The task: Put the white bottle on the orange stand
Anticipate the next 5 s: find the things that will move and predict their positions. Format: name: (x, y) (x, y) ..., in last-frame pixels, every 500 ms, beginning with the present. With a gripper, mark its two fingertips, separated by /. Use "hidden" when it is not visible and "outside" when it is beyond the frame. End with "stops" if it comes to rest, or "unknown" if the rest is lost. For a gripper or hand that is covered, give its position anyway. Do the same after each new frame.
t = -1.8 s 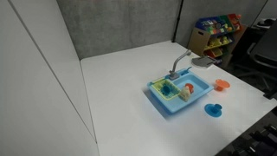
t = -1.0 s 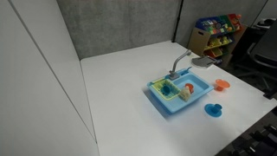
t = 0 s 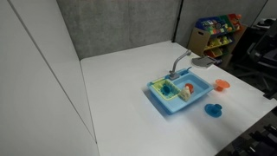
white bottle: (185, 94) (185, 94) (185, 94) (185, 94) (185, 94) (185, 94) (186, 93) (186, 93) (187, 90) (195, 83) (211, 73)
gripper: (275, 60)/(257, 62) (254, 68)/(237, 71) (232, 74)/(218, 78) (212, 78)/(199, 83) (200, 82)/(188, 87) (196, 84)/(183, 89) (193, 86)/(181, 91) (189, 88)/(182, 91) (188, 87)/(184, 89) (197, 78)/(192, 80) (215, 67)/(210, 68)

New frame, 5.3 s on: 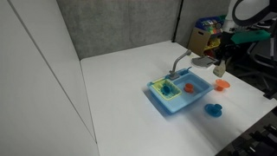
white bottle: (220, 69) (232, 66) (234, 68) (233, 68) (232, 69) (231, 72) (229, 75) (227, 76) (227, 78) stops
gripper: (224, 64)/(218, 65) (237, 62)/(232, 62) (239, 63)/(234, 63) (238, 63)/(232, 63) (236, 65)/(231, 65) (236, 68)/(231, 68) (233, 72)/(228, 72) (231, 73)/(226, 72) (231, 75)/(226, 74) stops

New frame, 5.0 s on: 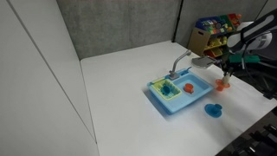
gripper: (230, 76)/(225, 76) (230, 77)/(225, 77) (233, 77)/(222, 76) (235, 73)/(221, 72) (242, 65)/(227, 66) (253, 56)/(236, 58) (263, 47)/(244, 51) (256, 46)/(241, 49) (257, 40)/(244, 44) outside/(267, 31) outside

